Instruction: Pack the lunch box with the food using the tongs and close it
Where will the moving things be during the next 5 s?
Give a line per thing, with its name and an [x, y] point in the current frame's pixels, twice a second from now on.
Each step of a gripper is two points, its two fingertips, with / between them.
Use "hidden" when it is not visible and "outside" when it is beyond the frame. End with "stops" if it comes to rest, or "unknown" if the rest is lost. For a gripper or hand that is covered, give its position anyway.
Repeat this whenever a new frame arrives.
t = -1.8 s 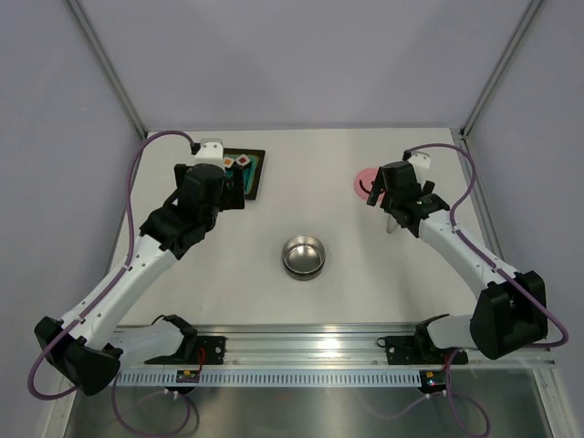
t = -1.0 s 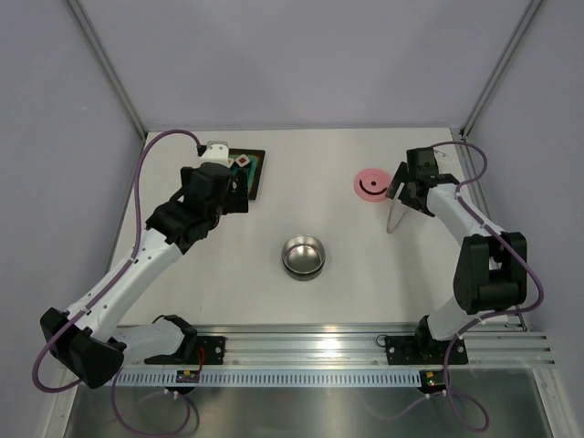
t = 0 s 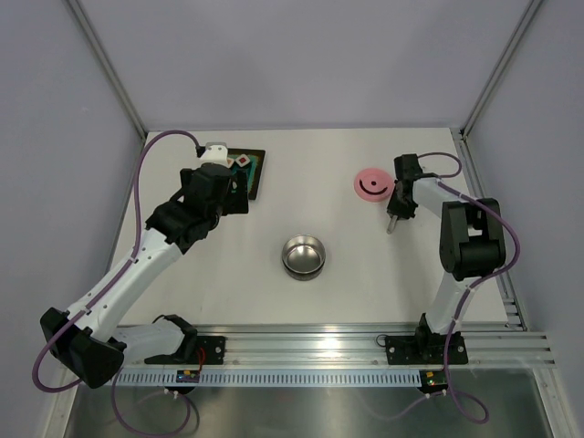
pink-tipped metal tongs: [398, 210] [349, 190] [307, 195] [287, 203] [282, 205] [279, 206] [276, 207] [276, 207] [276, 207] [276, 207] [271, 202]
left gripper: [185, 198]/[243, 209] [168, 190]/[228, 198] [156, 192]/[219, 198] [158, 197]/[221, 202] [184, 201]/[241, 204] [215, 206]/[265, 205] [247, 210]/[289, 207] [260, 217]/[295, 215] [260, 215]/[290, 213] [267, 215]/[284, 213] [262, 206]/[278, 206]
right gripper: [390, 214]/[406, 218] [342, 196]/[357, 198] [301, 201]/[315, 202] [279, 209]/[298, 210] [296, 206]/[322, 209] [323, 199]/[356, 206] [349, 192]/[389, 202] [353, 196]/[392, 206] stops

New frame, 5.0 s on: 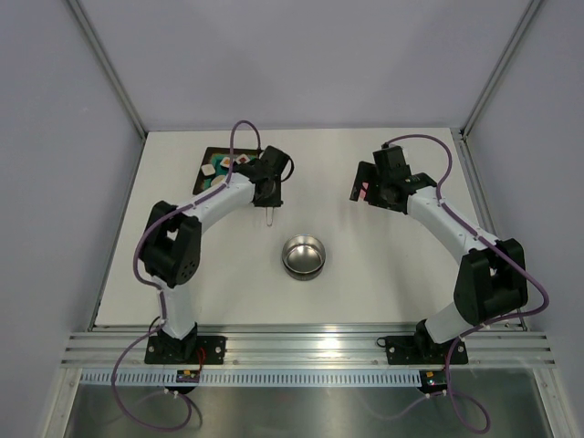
pink-tipped metal tongs: [271, 202] [265, 212] [260, 226] [262, 227] [263, 228] [265, 229] [265, 230] [265, 231] [265, 229] [265, 220] [256, 209]
left gripper: [262, 205]/[277, 205] [255, 216]/[271, 217] [250, 229]/[265, 231] [249, 233]/[270, 234] [249, 237]/[275, 237] [248, 240]/[279, 239] [250, 241]/[274, 242] [251, 243]/[273, 245] [250, 242]/[273, 244] [251, 232]/[269, 235] [244, 220]/[259, 222]

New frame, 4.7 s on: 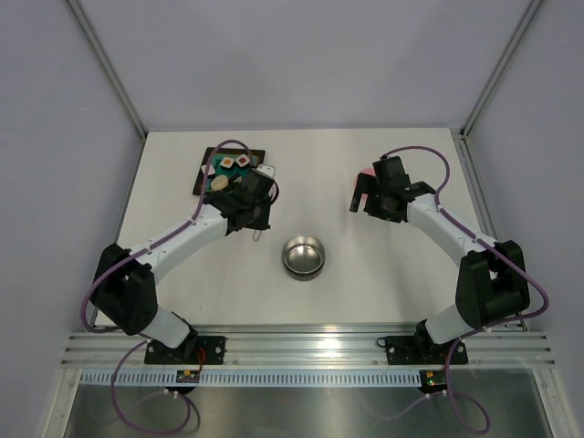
pink-tipped metal tongs: [265, 214] [248, 205] [231, 196] [230, 196] [231, 198] [229, 196] [231, 195] [234, 193] [235, 188] stops
left gripper: [252, 225]/[267, 228] [236, 215]/[252, 217] [220, 204]/[237, 205] [218, 205]/[236, 206] [217, 206]/[237, 208] [216, 203]/[236, 205] [217, 200]/[237, 202] [221, 198]/[240, 199] [224, 193]/[241, 194] [225, 192]/[240, 193] [222, 190]/[237, 192]

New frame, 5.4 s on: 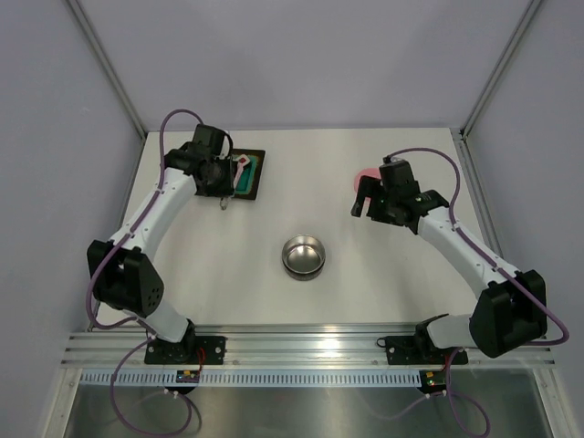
pink-tipped metal tongs: [231, 185] [237, 195] [235, 190] [234, 190] [238, 193] [263, 200] [284, 207] [285, 206] [281, 204] [261, 198] [224, 193]
round steel lunch box: [303, 256] [303, 256] [303, 256] [298, 232] [294, 207] stops
dark-wrapped sushi piece: hidden [243, 174] [242, 169] [238, 170] [244, 173] [272, 186] [294, 193] [300, 201] [301, 205] stops
left gripper: [219, 192]/[233, 195] [225, 202]/[238, 207] [224, 197]/[236, 202] [221, 197]/[234, 202] [226, 201]/[239, 205] [250, 206]/[263, 211] [270, 209]/[282, 215] [271, 208]/[284, 214] [267, 206]/[281, 212] [249, 203]/[264, 207] [213, 203]/[230, 203]
right gripper: [355, 215]/[387, 223] [329, 277]/[351, 275] [309, 270]/[317, 294] [293, 241]/[298, 256] [289, 213]/[293, 226] [324, 222]/[343, 225] [339, 232]/[359, 234] stops

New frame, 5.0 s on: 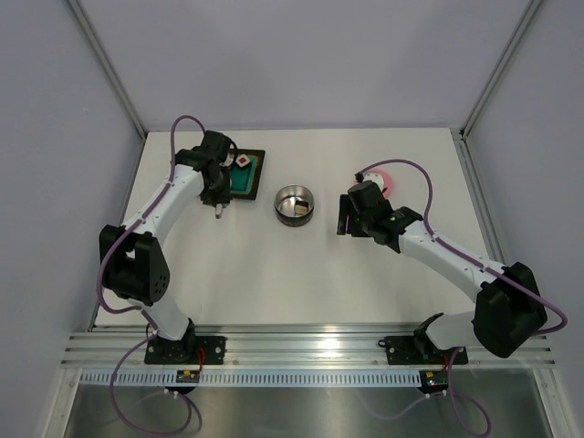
pink-tipped metal tongs: [221, 193] [218, 193] [217, 194] [218, 196] [219, 197] [220, 193] [234, 188] [267, 200] [280, 213] stops
round beige bun: [223, 183] [223, 183] [223, 183] [223, 183] hidden [223, 176] [240, 169] [280, 178] [293, 195] [287, 198] [287, 199]
left gripper: [210, 203]/[227, 203] [206, 204]/[225, 204] [206, 205]/[225, 205] [206, 207]/[228, 206] [209, 206]/[229, 205] [212, 201]/[228, 200] [223, 197]/[237, 198] [255, 206]/[267, 212] [267, 216]/[278, 224] [262, 218]/[275, 226] [261, 218]/[277, 226]

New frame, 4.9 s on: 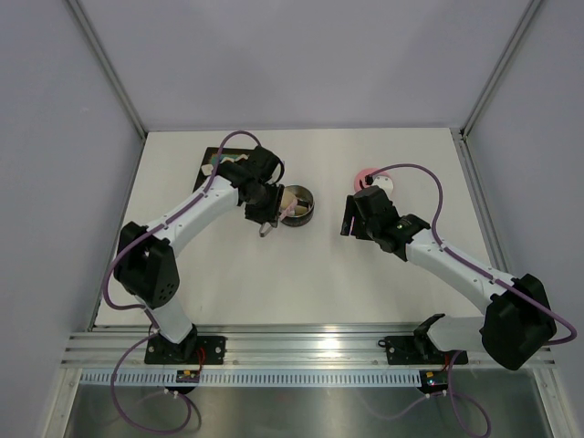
pink-tipped metal tongs: [276, 215] [276, 213] [272, 205] [270, 198] [270, 191] [273, 193] [273, 184] [242, 170] [218, 167] [202, 167] [207, 172]
left gripper: [262, 218]/[276, 226] [259, 217]/[277, 225] [261, 205]/[273, 213] [263, 196]/[273, 205] [265, 190]/[275, 199] [270, 192]/[279, 201] [270, 187]/[279, 195] [237, 177]/[248, 184] [214, 180]/[228, 183] [198, 186]/[214, 185] [201, 189]/[218, 188]

